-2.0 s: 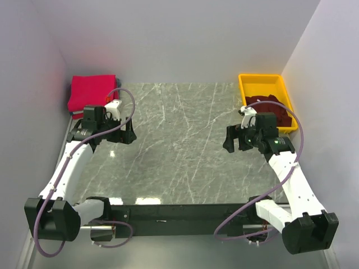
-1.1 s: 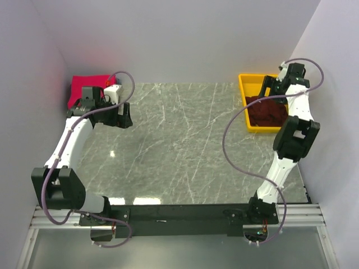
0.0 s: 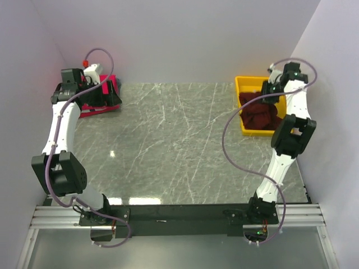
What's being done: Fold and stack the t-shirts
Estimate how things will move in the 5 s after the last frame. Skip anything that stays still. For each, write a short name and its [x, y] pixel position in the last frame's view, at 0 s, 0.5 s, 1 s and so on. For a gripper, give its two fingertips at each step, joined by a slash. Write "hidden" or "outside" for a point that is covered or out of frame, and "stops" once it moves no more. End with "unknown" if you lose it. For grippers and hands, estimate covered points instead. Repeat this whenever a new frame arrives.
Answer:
dark red t-shirt: [260, 112] [204, 111] [184, 135] [176, 149] [176, 149] [176, 149] [176, 149] [174, 149] [164, 149] [159, 148] [156, 149]
robot's left gripper: [105, 102]/[122, 102] [100, 90]/[117, 90] [130, 130]/[140, 136] [150, 159]/[156, 168] [142, 161]/[147, 166] [130, 142]/[140, 148] [143, 156]/[154, 162] [148, 159]/[148, 159] [120, 152]/[120, 152] [109, 138]/[110, 139] [145, 107]/[151, 115]
robot's right gripper: [256, 104]/[257, 105] [209, 100]/[220, 92] [208, 130]/[217, 127] [232, 128]/[240, 127] [230, 125]/[240, 125] [216, 129]/[226, 128] [216, 133]/[220, 132] [219, 134]/[219, 134] [225, 137]/[225, 137] [227, 148]/[227, 148] [202, 134]/[202, 134]

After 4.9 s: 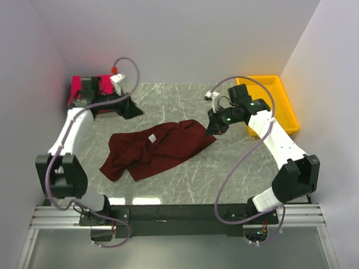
dark red t-shirt: [156, 149] [156, 149] [156, 149] [156, 149] [156, 147] [151, 138] [151, 138] [150, 137] [150, 137] [157, 120] [166, 91]
robot's left gripper: [135, 105]/[143, 112] [178, 129]/[179, 143] [186, 136]/[186, 150] [187, 146]/[187, 147] [168, 135]/[168, 135] [128, 83]/[128, 83] [127, 82]/[127, 82] [124, 76]/[124, 76] [124, 77]/[124, 77] [115, 69]/[115, 69] [91, 52]/[91, 52]
robot's right gripper: [206, 133]/[206, 133] [191, 139]/[191, 139] [187, 144]/[187, 144] [185, 147]/[185, 147] [204, 118]/[211, 112] [205, 130]/[213, 127] [201, 134]/[209, 131] [213, 133]/[219, 130] [209, 139]/[215, 136] [212, 126]/[212, 126] [236, 69]/[236, 69]

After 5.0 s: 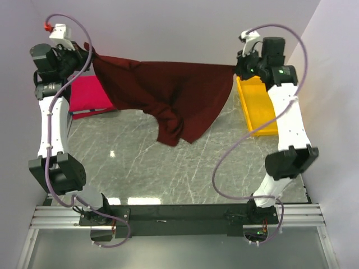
dark red t-shirt: [166, 91] [165, 88] [180, 125] [180, 153] [177, 152] [178, 146] [178, 146] [178, 146] [175, 149] [167, 152] [165, 152]
robot's left gripper: [93, 53]/[93, 53] [67, 48]/[67, 48] [30, 77]/[30, 77] [58, 77]/[58, 77] [119, 106]/[119, 106] [114, 89]/[128, 91] [127, 131]/[131, 133] [135, 170]/[136, 171] [123, 176]/[123, 176] [103, 159]/[106, 161] [129, 168]/[130, 170]
robot's right gripper: [235, 70]/[235, 70] [268, 59]/[268, 59] [339, 78]/[339, 78] [291, 64]/[291, 64] [229, 97]/[229, 97] [220, 90]/[233, 84] [228, 124]/[232, 121] [239, 141]/[239, 141] [239, 159]/[239, 159] [224, 173]/[224, 173] [227, 167]/[227, 167]

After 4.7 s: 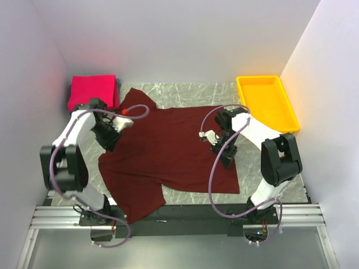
dark red t-shirt: [164, 152] [166, 151] [167, 152] [169, 156] [168, 157] [168, 157] [168, 157] [169, 158] [169, 158] [171, 160] [172, 161]
robot's left gripper: [112, 149]/[114, 152] [138, 178]/[139, 180] [148, 197]/[148, 198] [150, 205]/[149, 208] [135, 146]/[138, 150] [121, 103]/[127, 105] [121, 108]/[128, 110] [119, 105]/[126, 107] [118, 103]/[126, 105] [118, 104]/[126, 106] [124, 94]/[130, 96]
robot's right gripper: [226, 168]/[226, 168] [232, 161]/[232, 161] [233, 157]/[233, 157] [237, 167]/[238, 166] [242, 184]/[242, 183] [233, 165]/[234, 164] [241, 185]/[242, 184] [243, 179]/[243, 178] [236, 171]/[237, 171] [244, 184]/[244, 183] [227, 147]/[229, 145]

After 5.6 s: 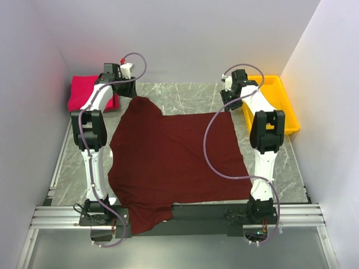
robot's left gripper: [130, 94]/[137, 95] [129, 98]/[138, 99] [130, 98]/[138, 99] [129, 98]/[139, 100] [130, 100]/[139, 102] [130, 100]/[140, 102] [131, 97]/[140, 99] [138, 98]/[139, 99] [136, 89]/[136, 89] [131, 91]/[131, 91] [125, 103]/[125, 103]
robot's right gripper: [225, 111]/[230, 110] [222, 114]/[228, 112] [222, 111]/[227, 110] [226, 109]/[231, 108] [226, 114]/[230, 113] [227, 112]/[228, 112] [227, 111]/[227, 111] [227, 111]/[227, 111] [226, 110]/[226, 110] [230, 104]/[230, 104] [232, 113]/[232, 113]

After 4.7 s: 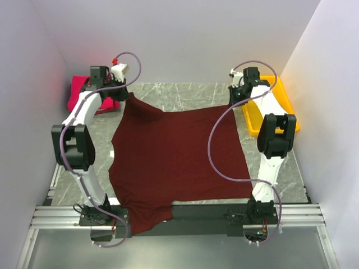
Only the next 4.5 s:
dark red t-shirt: [173, 159] [174, 161] [176, 167] [176, 170] stops
robot's left gripper: [130, 96]/[130, 96] [124, 110]/[124, 110] [124, 132]/[124, 132] [125, 143]/[125, 143] [124, 148]/[124, 148] [125, 153]/[125, 153] [122, 156]/[127, 162] [134, 146]/[141, 150] [142, 144]/[149, 148] [154, 155]/[155, 155]
robot's right gripper: [229, 107]/[229, 107] [232, 114]/[232, 114] [232, 118]/[232, 118] [233, 123]/[233, 123] [235, 129]/[235, 129] [236, 131]/[236, 131] [239, 142]/[243, 139] [233, 138]/[236, 136] [234, 143]/[237, 141] [234, 143]/[237, 141]

